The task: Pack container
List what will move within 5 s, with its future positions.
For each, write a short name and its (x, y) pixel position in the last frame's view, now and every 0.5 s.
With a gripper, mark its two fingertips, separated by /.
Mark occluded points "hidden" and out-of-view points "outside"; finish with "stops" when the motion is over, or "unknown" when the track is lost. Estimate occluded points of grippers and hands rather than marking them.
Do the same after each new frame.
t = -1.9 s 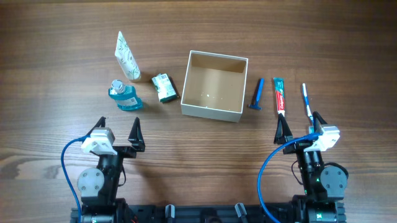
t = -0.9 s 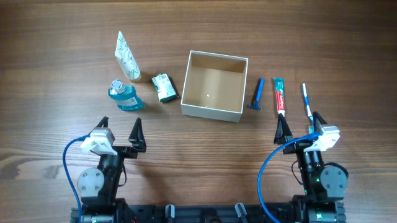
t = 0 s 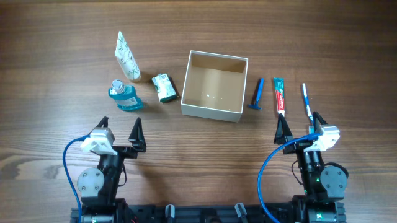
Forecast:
robot's left gripper: (107, 118)/(138, 118) (107, 118)/(138, 118) (107, 118)/(138, 118) (107, 118)/(138, 118) (107, 118)/(137, 118) (100, 111)/(133, 113) (98, 117)/(133, 120) (83, 111)/(126, 123) (101, 79)/(137, 83) (95, 48)/(133, 52) (102, 66)/(135, 61)

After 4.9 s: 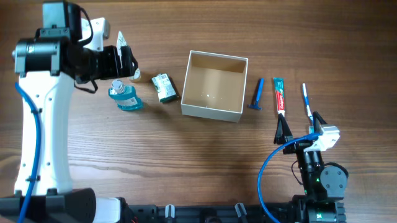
white patterned tube: (127, 59) (127, 59) (127, 59) (127, 59) (127, 59) (127, 59) (127, 59) (127, 59) (129, 60) (127, 47) (124, 30)
robot's left gripper: (103, 70)/(136, 65) (96, 51)/(131, 47) (102, 44)/(136, 40) (105, 39)/(138, 37) (112, 49)/(143, 48) (113, 53)/(143, 52) (113, 53)/(143, 52) (116, 52)/(141, 53) (124, 52)/(133, 53) (128, 52)/(128, 52) (123, 34)/(123, 34)

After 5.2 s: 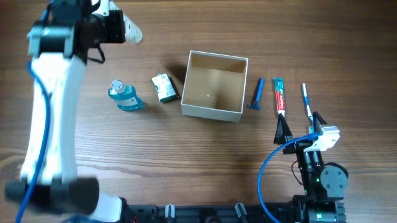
white patterned tube: (123, 23) (169, 41) (193, 59) (198, 61) stops
robot's left gripper: (118, 22)/(119, 22) (164, 41)/(164, 42) (191, 54)/(191, 54) (195, 55)/(195, 55) (192, 55)/(192, 56) (192, 51)/(196, 52) (192, 47)/(199, 49) (186, 31)/(199, 34) (112, 35)/(153, 40) (103, 66)/(144, 70) (83, 58)/(125, 65)

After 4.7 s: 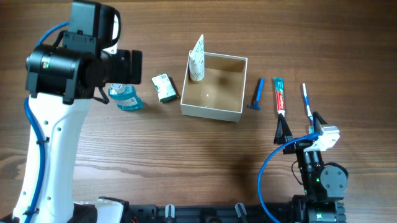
robot's left gripper: (92, 62)/(134, 65) (92, 59)/(131, 74) (93, 58)/(121, 83) (114, 73)/(132, 96) (118, 77)/(133, 98) (115, 76)/(131, 96) (119, 74)/(136, 92) (112, 68)/(136, 81) (95, 59)/(126, 65) (86, 61)/(115, 46) (98, 81)/(113, 52)

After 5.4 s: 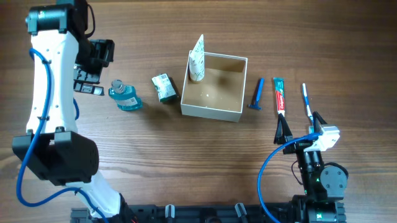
teal mouthwash bottle: (125, 97) (125, 97) (125, 97) (125, 97) (125, 97) (125, 97) (125, 97) (125, 97) (126, 96) (115, 77) (134, 67)
robot's left gripper: (103, 94)/(112, 63) (112, 101)/(120, 72) (124, 105)/(133, 77) (121, 105)/(128, 76) (121, 110)/(128, 83) (118, 110)/(124, 82) (120, 103)/(123, 86) (120, 99)/(122, 88) (121, 96)/(122, 89) (113, 86)/(115, 77) (101, 54)/(106, 44)

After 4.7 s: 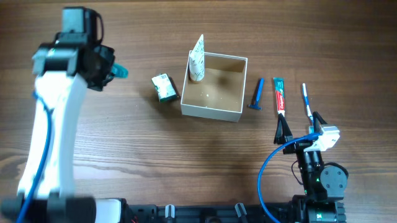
white patterned tube: (197, 61) (198, 60) (200, 60) (202, 62) (202, 62) (206, 59) stops
teal mouthwash bottle: (110, 69) (150, 66) (184, 65) (191, 76) (191, 83) (193, 84) (193, 88) (196, 91) stops
robot's left gripper: (102, 73)/(105, 63) (127, 55)/(135, 47) (177, 66)/(187, 65) (181, 73)/(191, 72) (183, 77)/(192, 77) (186, 77)/(195, 76) (185, 75)/(198, 74) (184, 73)/(199, 73) (181, 60)/(207, 58) (115, 57)/(146, 45) (141, 79)/(167, 67)

